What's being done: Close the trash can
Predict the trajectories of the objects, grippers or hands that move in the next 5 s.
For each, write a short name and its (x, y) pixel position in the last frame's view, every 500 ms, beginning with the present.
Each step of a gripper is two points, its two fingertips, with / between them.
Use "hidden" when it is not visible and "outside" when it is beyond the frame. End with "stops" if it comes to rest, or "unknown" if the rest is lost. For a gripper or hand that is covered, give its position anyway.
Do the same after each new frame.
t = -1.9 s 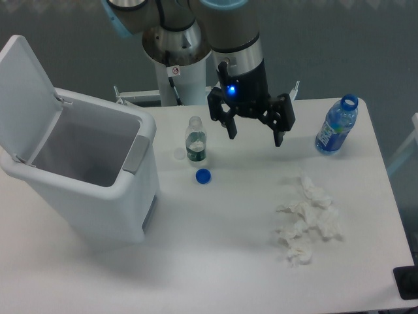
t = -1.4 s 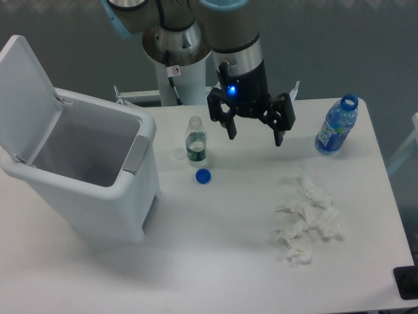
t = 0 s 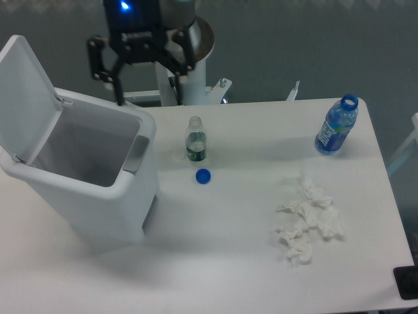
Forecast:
gripper: (177, 100)/(122, 104) (126, 76)/(67, 76) (98, 58)/(36, 51) (64, 62)/(1, 46) (40, 62)/outside (36, 67)/outside (39, 76)/outside (42, 77)/outside (42, 77)/outside (44, 78)/outside (63, 80)/(7, 66)

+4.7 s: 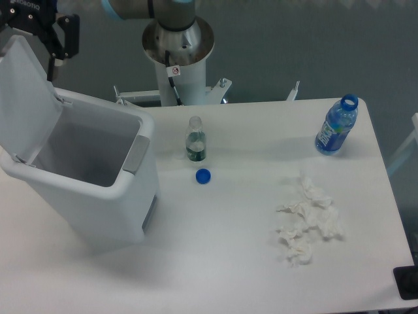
white trash can lid: (24, 101) (28, 103) (38, 108) (53, 116) (64, 125) (69, 130) (74, 136) (76, 138) stops
gripper: (47, 79)/outside (68, 80)/(12, 67) (94, 82)/(41, 77) (126, 83)/(74, 83) (145, 104)/(95, 106) (163, 121)/(115, 124) (168, 133)/(120, 135) (169, 139)/(122, 140) (170, 144)/(123, 144) (170, 146)/(124, 146) (170, 147)/(124, 148)

